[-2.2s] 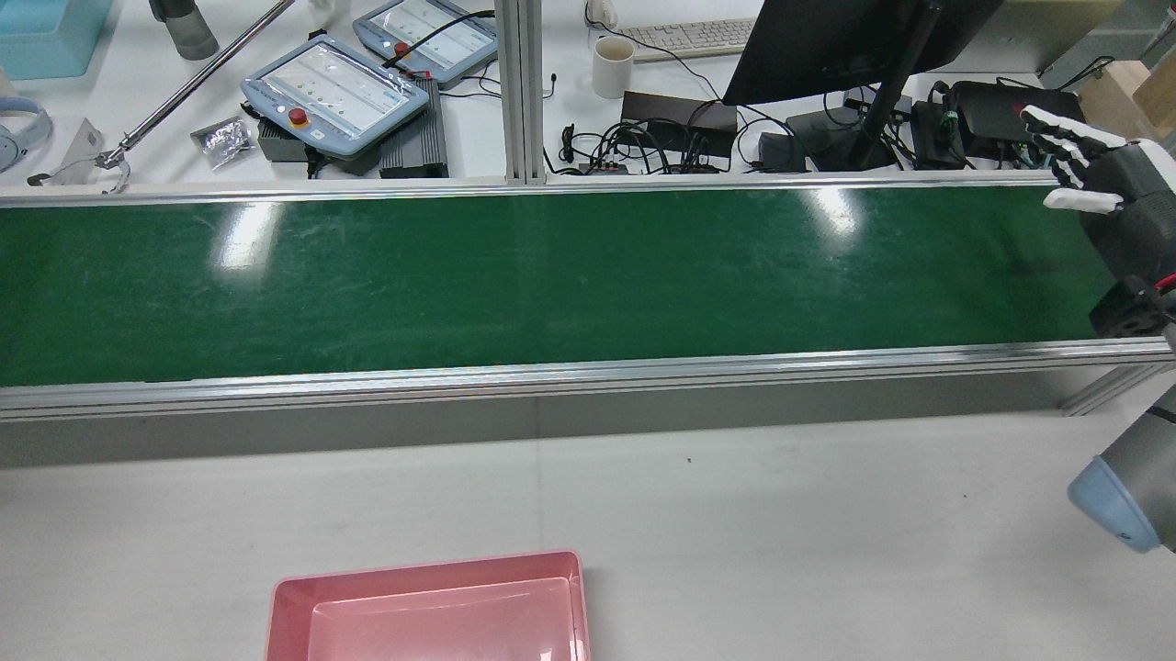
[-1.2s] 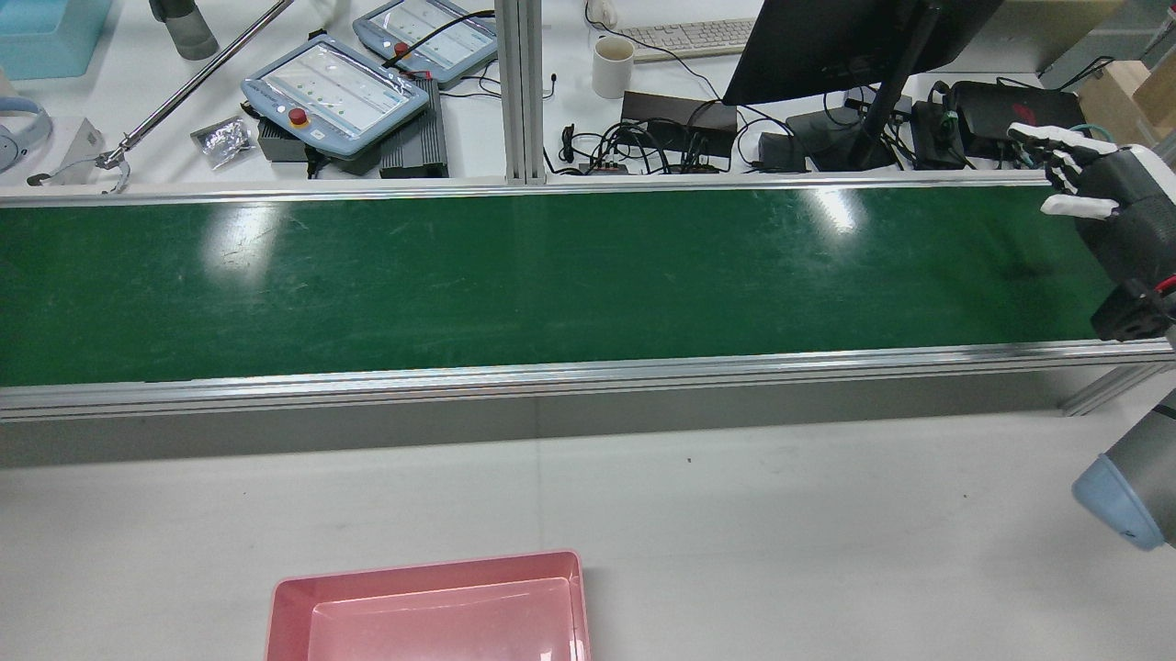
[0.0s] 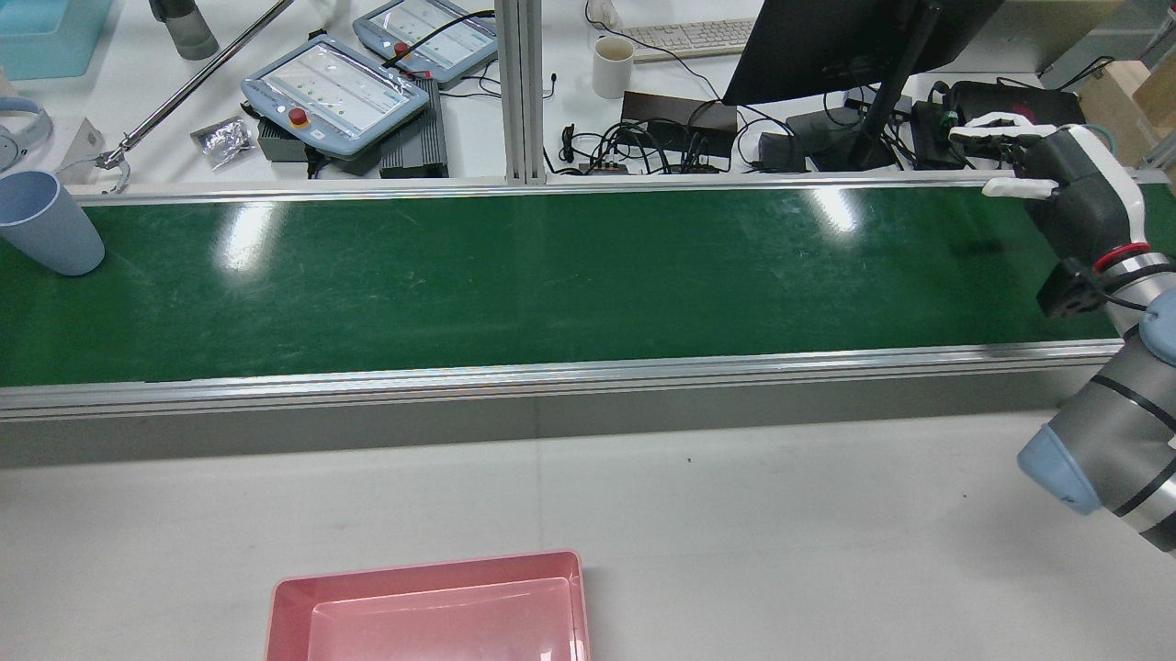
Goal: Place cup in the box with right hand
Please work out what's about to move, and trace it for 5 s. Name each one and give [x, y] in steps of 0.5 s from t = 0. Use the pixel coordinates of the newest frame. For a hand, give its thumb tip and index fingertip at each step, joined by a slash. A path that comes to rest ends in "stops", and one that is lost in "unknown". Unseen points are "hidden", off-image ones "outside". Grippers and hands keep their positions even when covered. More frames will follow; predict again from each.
blue plastic cup: [44, 222] [93, 220] [142, 218] [190, 217] [239, 215] [288, 214] [336, 213] [385, 212] [435, 210] [485, 209] [534, 208]
right robot hand: [981, 189]/[950, 132] [976, 191]/[944, 132] [971, 193]/[939, 131] [966, 195]/[933, 131] [950, 207]/[923, 138] [942, 207]/[918, 140] [936, 204]/[916, 141] [931, 210]/[908, 144] [925, 217]/[899, 148] stops

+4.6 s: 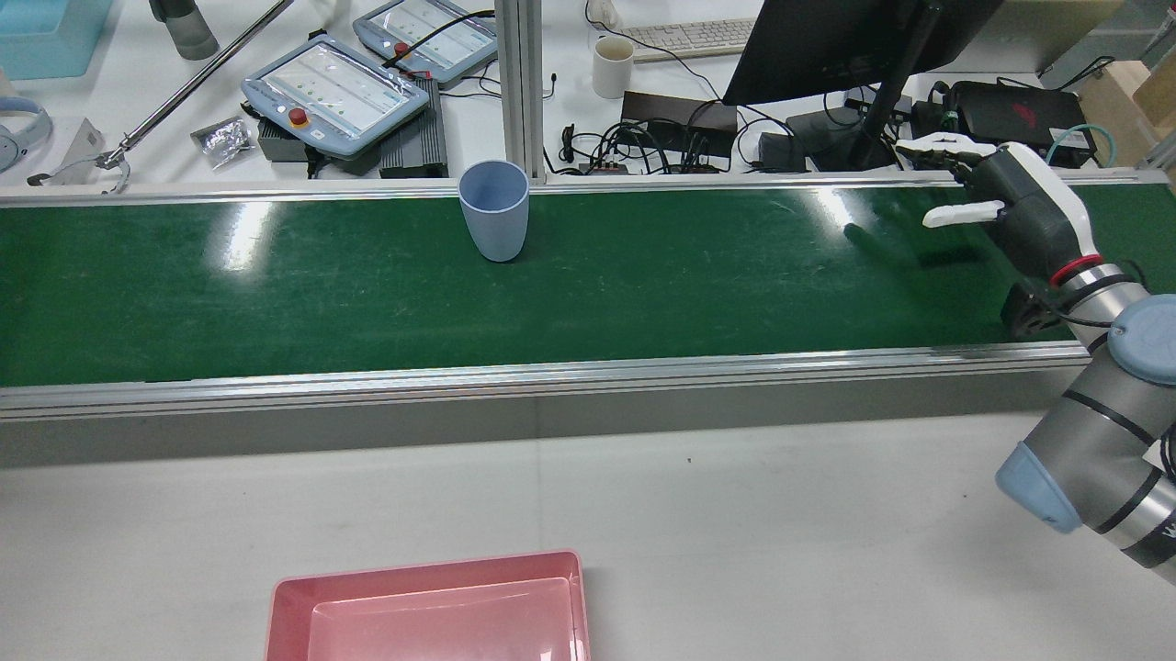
blue plastic cup: [494, 209] [542, 207] [589, 207] [635, 206] [681, 205] [727, 204] [769, 203] [814, 202] [854, 201] [895, 200] [931, 199]
right robot hand: [922, 220]/[895, 147] [926, 215]/[899, 141] [917, 222]/[889, 149] [913, 225]/[885, 152] [909, 228]/[881, 155] [906, 231]/[876, 158] [902, 232]/[875, 160] [899, 237]/[872, 164] [894, 245]/[880, 174] [907, 236]/[894, 168] [922, 225]/[919, 162]

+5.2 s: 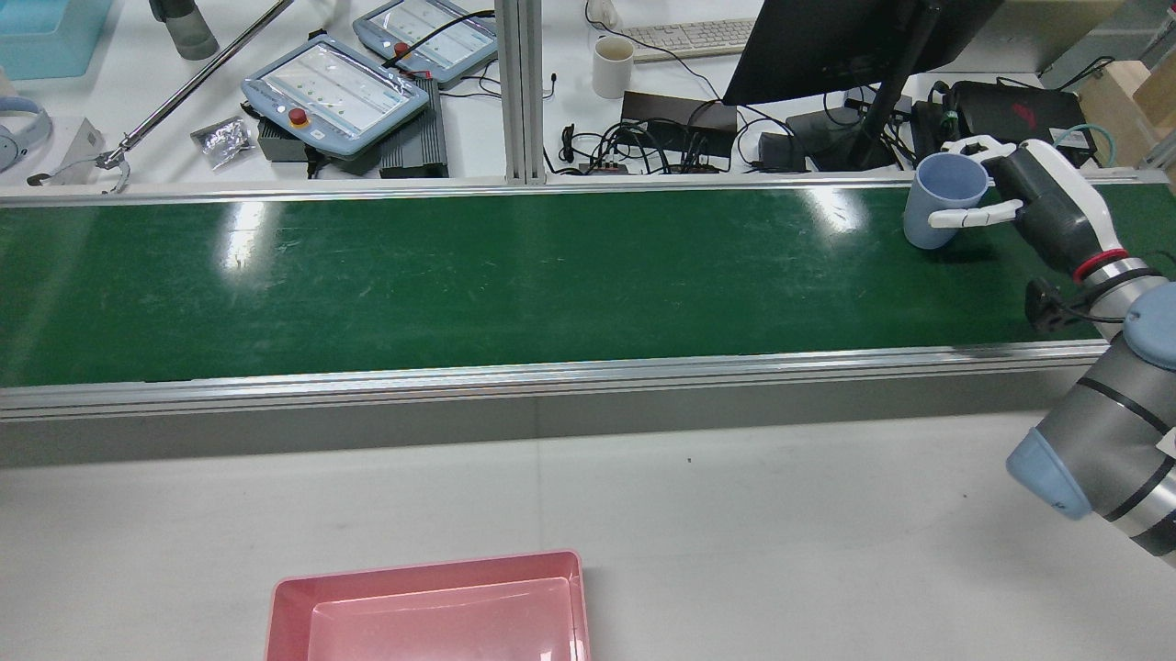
blue plastic cup: [944, 198] [970, 167] [932, 162] [774, 270] [594, 443] [523, 554] [494, 584] [431, 632] [407, 633] [413, 619] [413, 617]
right robot hand: [928, 220]/[933, 162] [952, 187]/[961, 128] [915, 199]/[911, 116] [758, 328]/[720, 224] [583, 519]/[548, 397] [511, 626]/[489, 504] [497, 591]/[487, 516] [509, 561]/[471, 512] [554, 572]/[481, 461] [706, 421]/[629, 281] [897, 248]/[823, 173]

